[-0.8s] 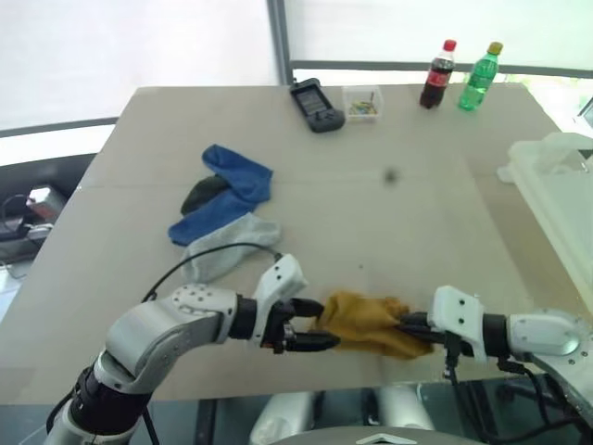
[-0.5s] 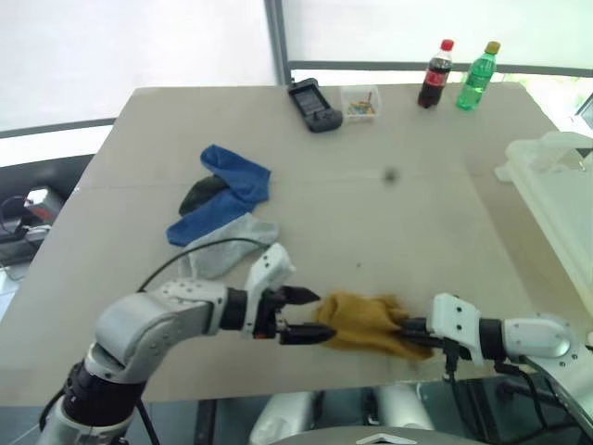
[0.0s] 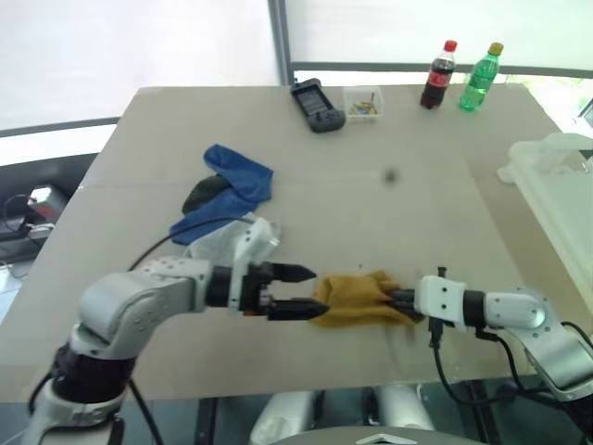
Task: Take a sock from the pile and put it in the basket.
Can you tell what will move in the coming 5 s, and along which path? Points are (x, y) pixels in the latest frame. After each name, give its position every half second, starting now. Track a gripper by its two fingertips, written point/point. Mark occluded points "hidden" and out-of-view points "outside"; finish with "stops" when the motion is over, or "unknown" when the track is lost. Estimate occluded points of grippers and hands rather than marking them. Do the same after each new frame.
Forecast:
mustard yellow sock: (363, 301) (357, 292) (350, 282) (350, 282) (350, 282) (358, 278) (368, 279) (378, 281) (384, 282) stops
left gripper: (316, 274)/(329, 308) (318, 258)/(333, 285) (320, 242)/(337, 261) (305, 275)/(312, 281) (300, 289)/(304, 292) (330, 273)/(333, 277) (361, 270)/(365, 274) (391, 271)/(394, 276) (394, 272)/(398, 281) (383, 278)/(389, 294) (372, 283)/(381, 307)
right gripper: (386, 293)/(385, 302) (380, 285)/(378, 294) (374, 277)/(372, 286) (374, 278)/(372, 285) (374, 278)/(372, 285) (375, 280)/(372, 286) (378, 283)/(374, 290) (381, 286)/(375, 295) (389, 274)/(381, 298) (383, 267)/(377, 282) (377, 260)/(374, 266)

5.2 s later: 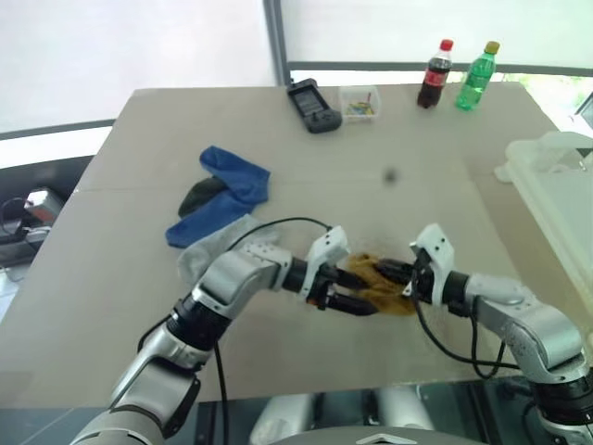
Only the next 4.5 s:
mustard yellow sock: (381, 286) (385, 298) (385, 298) (384, 296) (383, 295) (383, 294) (433, 270) (552, 213) (582, 217) (582, 216)
left gripper: (369, 286)/(378, 311) (368, 287)/(376, 311) (371, 267)/(379, 287) (372, 263)/(380, 282) (356, 261)/(362, 288) (321, 239)/(331, 271) (334, 223)/(347, 254) (366, 186)/(383, 215) (366, 165)/(386, 193) (333, 178)/(351, 203)
right gripper: (375, 262)/(372, 267) (388, 279)/(385, 285) (387, 274)/(381, 283) (395, 263)/(379, 283) (401, 266)/(378, 293) (394, 278)/(377, 298) (438, 265)/(431, 272) (559, 209)/(555, 215) (590, 207)/(569, 210) (590, 194)/(542, 202)

